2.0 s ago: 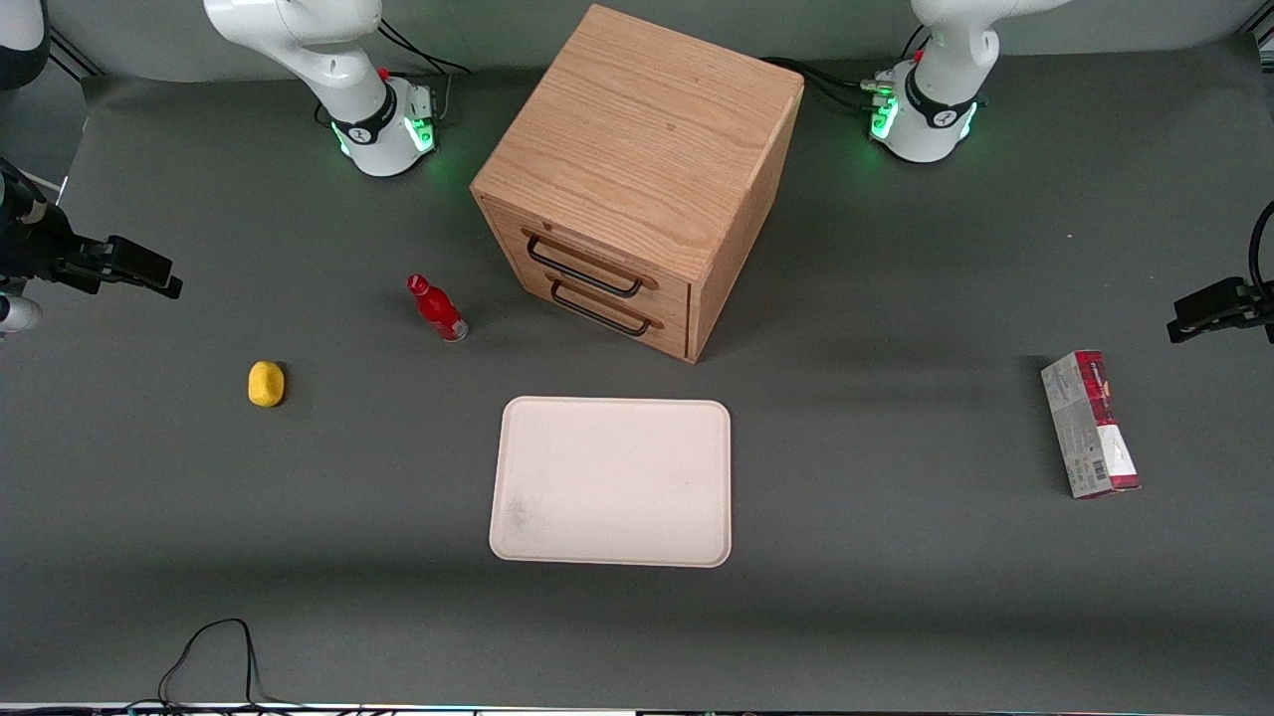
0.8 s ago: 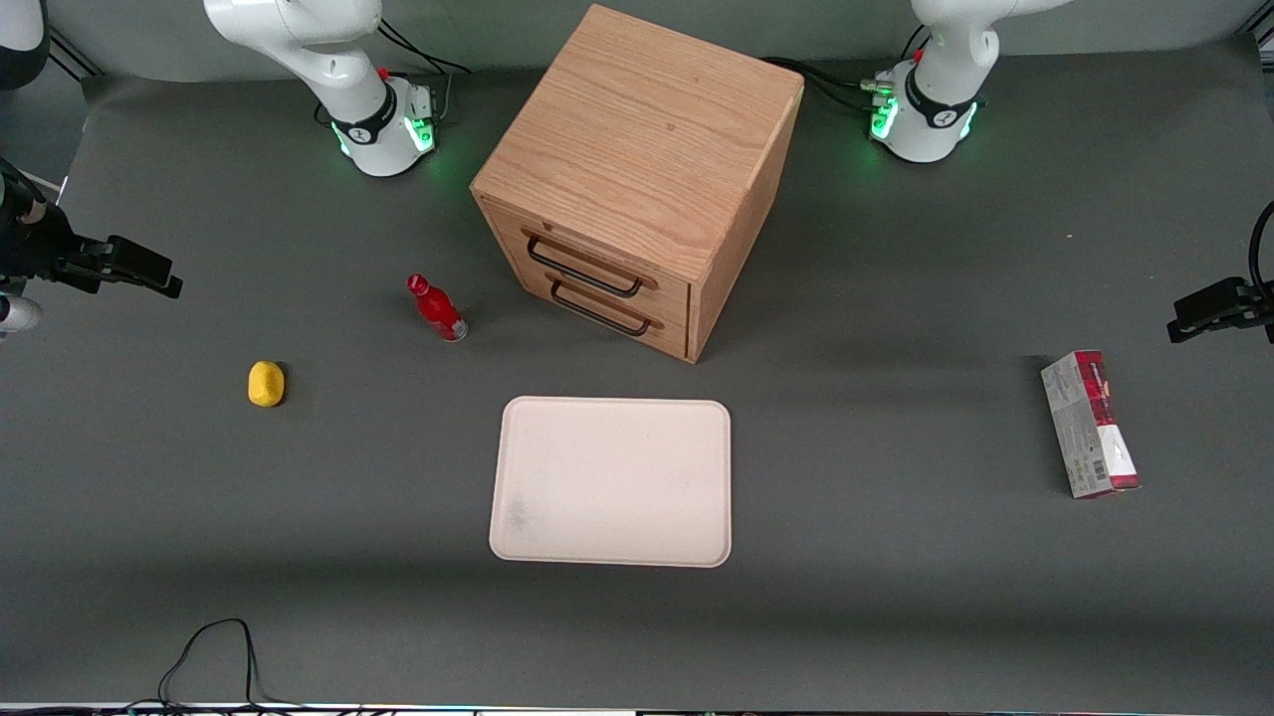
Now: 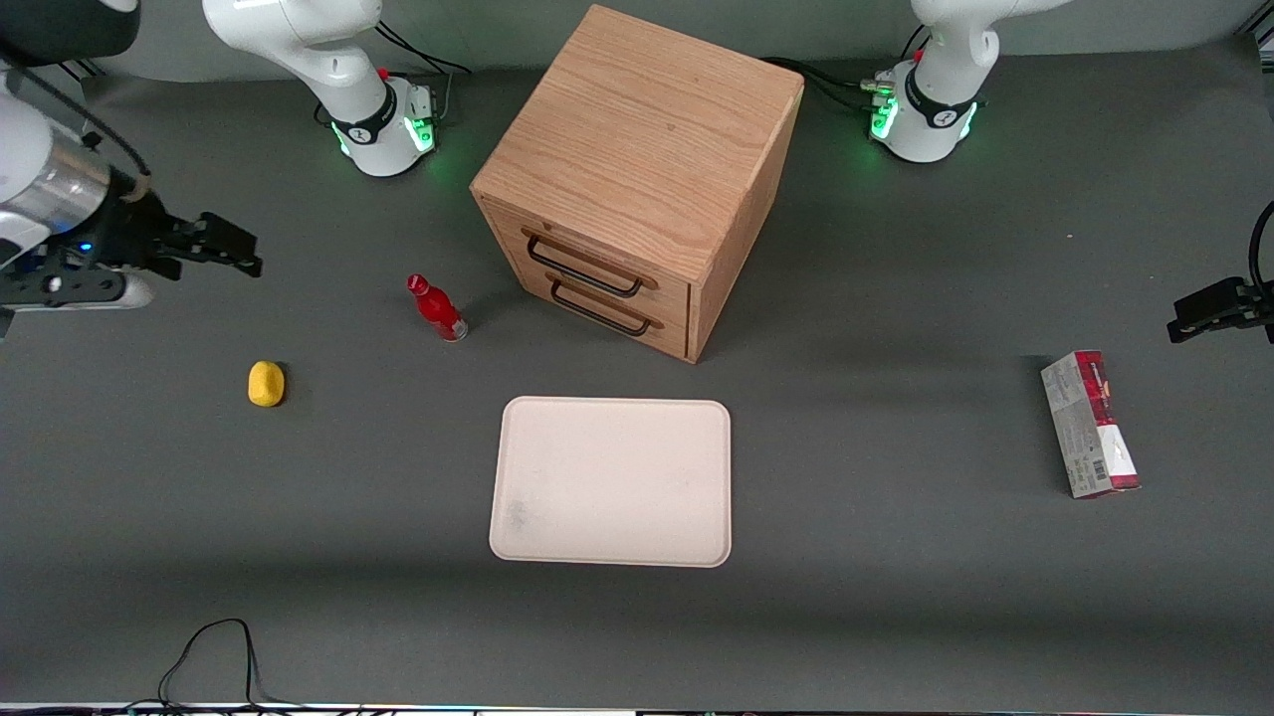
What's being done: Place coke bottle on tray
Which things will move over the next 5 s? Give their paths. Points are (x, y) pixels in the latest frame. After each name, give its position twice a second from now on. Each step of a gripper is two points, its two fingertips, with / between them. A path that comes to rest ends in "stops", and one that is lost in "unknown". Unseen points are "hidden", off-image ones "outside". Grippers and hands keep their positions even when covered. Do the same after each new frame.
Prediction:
red coke bottle: (436, 308) (436, 308) (436, 308) (436, 308) (436, 308) (436, 308) (436, 308) (436, 308) (437, 308) (423, 297) (367, 256)
gripper: (181, 273)/(255, 270) (270, 245)/(344, 240) (314, 203)/(385, 195) (321, 212)/(390, 204) (344, 240)/(407, 233) (379, 278)/(436, 272) (389, 296)/(445, 290) (394, 299)/(448, 293) (411, 300)/(436, 297) (402, 290)/(422, 288) (330, 238)/(354, 236)

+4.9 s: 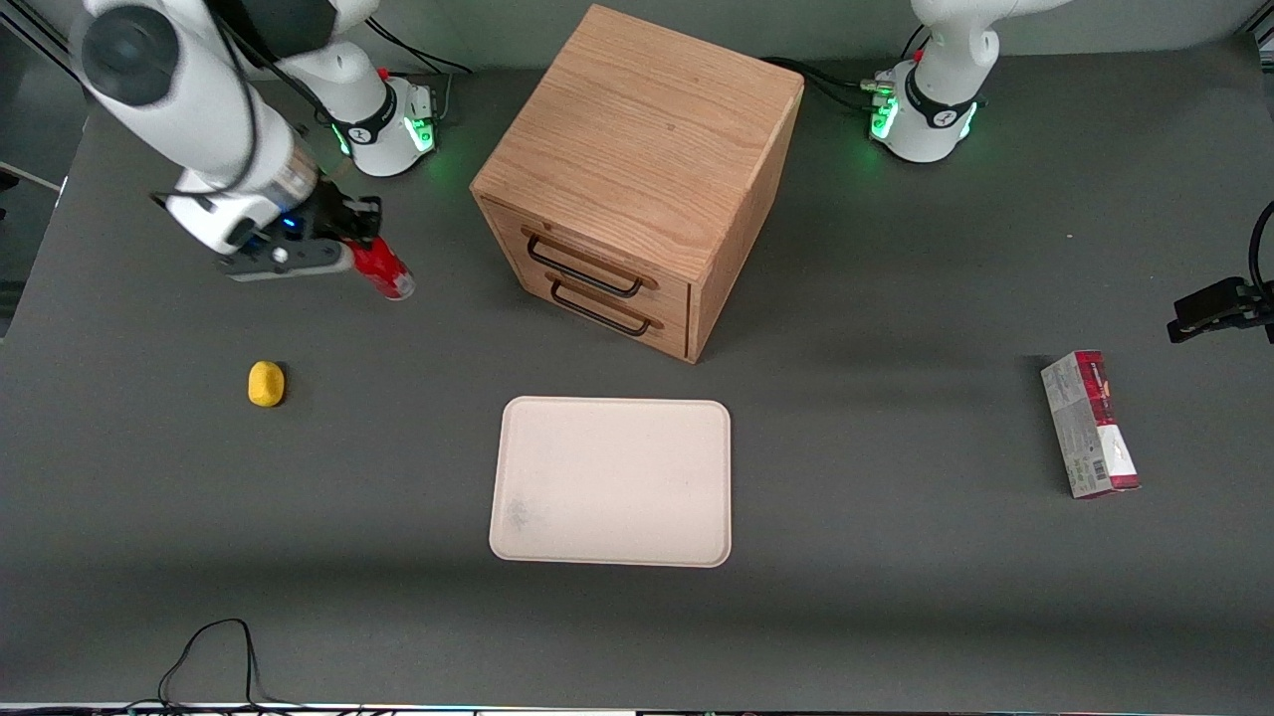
red coke bottle: (376, 263) (317, 220) (354, 303) (407, 384) (459, 426) (478, 479) (503, 500) stops
gripper: (345, 247)/(368, 244) (275, 195)/(302, 193) (318, 289)/(346, 286) (374, 371)/(402, 368) (426, 408)/(452, 403) (448, 474)/(472, 471) (477, 495)/(499, 492) (484, 499)/(506, 496) (455, 496)/(517, 487) (389, 413)/(462, 403) (297, 326)/(379, 320)

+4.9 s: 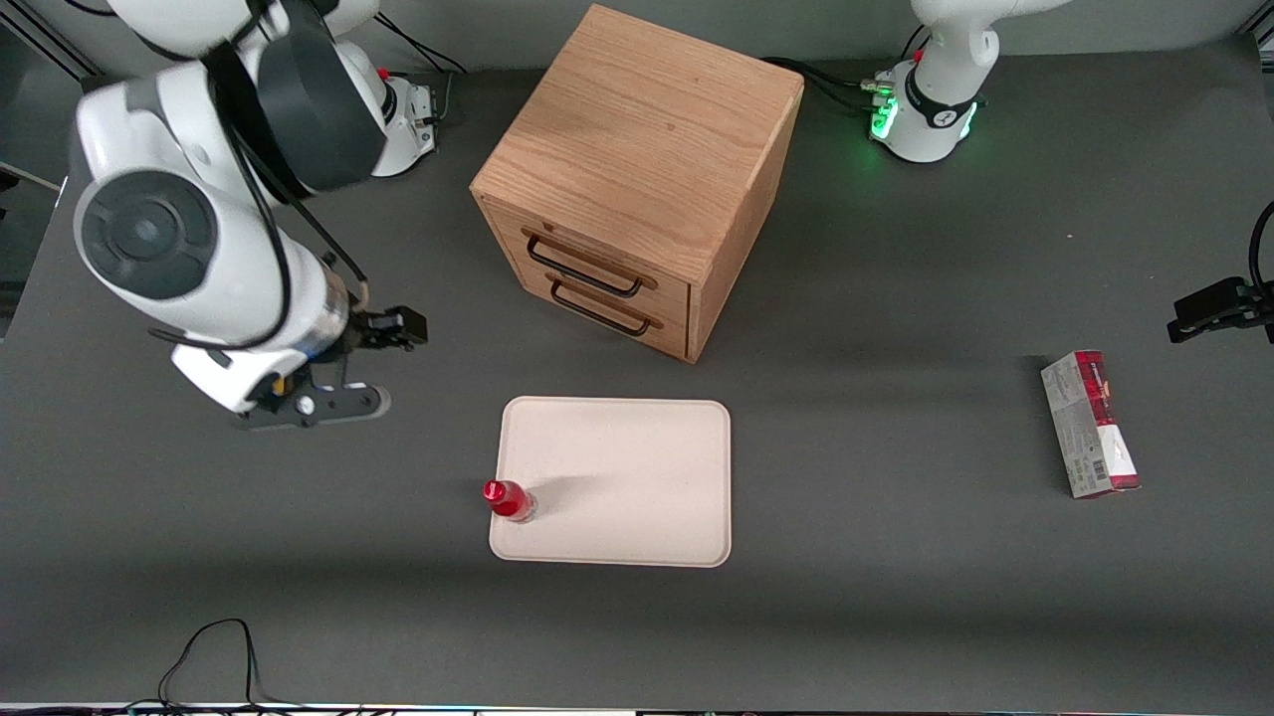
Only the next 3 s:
gripper: (324, 348)/(405, 340) (218, 283)/(297, 283) (135, 271)/(205, 279) (100, 281)/(170, 287) stops

